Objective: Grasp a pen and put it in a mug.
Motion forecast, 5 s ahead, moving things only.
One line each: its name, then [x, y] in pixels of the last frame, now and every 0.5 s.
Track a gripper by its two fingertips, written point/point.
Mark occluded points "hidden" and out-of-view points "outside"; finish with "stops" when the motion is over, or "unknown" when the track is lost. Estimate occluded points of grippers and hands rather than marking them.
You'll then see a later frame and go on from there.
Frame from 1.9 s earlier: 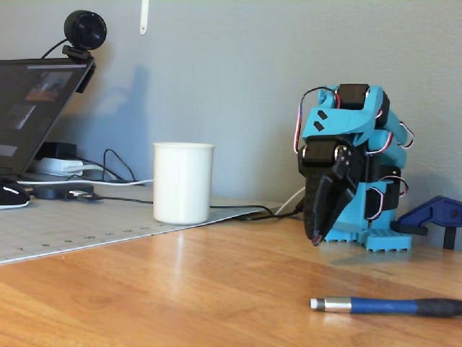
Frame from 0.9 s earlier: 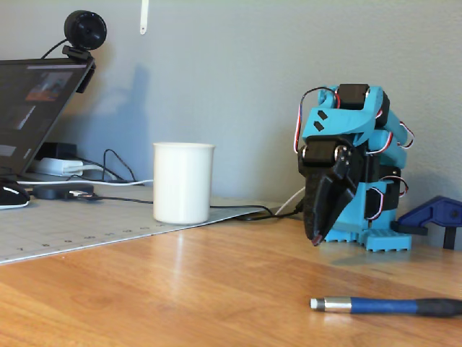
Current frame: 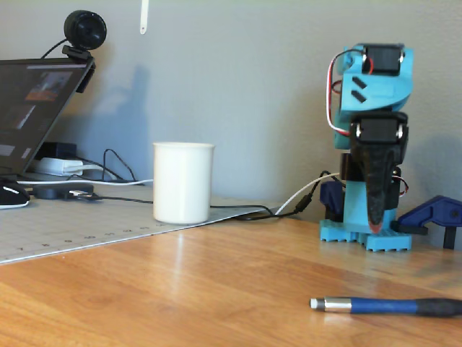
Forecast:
blue pen with black grip: [400, 307] [400, 307] [400, 307] [400, 307] [400, 306] [398, 301] [396, 294] [399, 248] [335, 191] [255, 141] [222, 85]
gripper: [374, 237]/[374, 230] [416, 253]/[425, 252] [415, 280]/[425, 287] [414, 289]/[423, 299] [415, 301]/[425, 314] [415, 300]/[418, 304] [415, 299]/[417, 302] [427, 263]/[429, 264] [362, 203]/[367, 201] [261, 159]/[266, 157] [215, 106]/[220, 105]

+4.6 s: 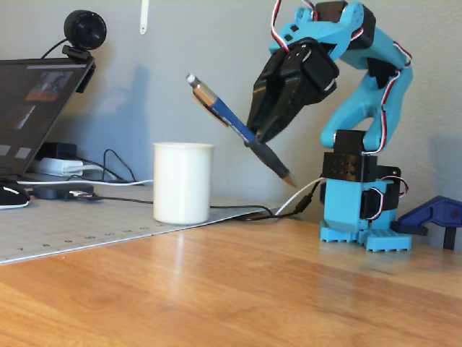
blue pen with black grip: [243, 131] [217, 74] [199, 45] [193, 45] [198, 52] [193, 100] [186, 147] [189, 170] stops
gripper: [250, 148]/[255, 146] [211, 92]/[215, 90] [196, 56]/[198, 56] [191, 58]/[191, 58] [198, 64]/[197, 64] [195, 107]/[193, 107] [194, 112]/[190, 114] [187, 102]/[180, 91] [191, 103]/[191, 87] [235, 130]/[235, 122] [282, 193]/[280, 187]

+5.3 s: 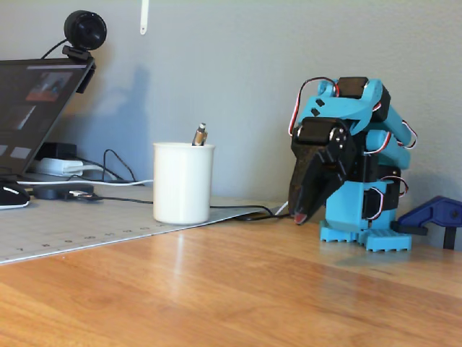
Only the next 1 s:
gripper: [297, 221]/[294, 217] [306, 238]/[303, 234] [306, 248]/[303, 246]

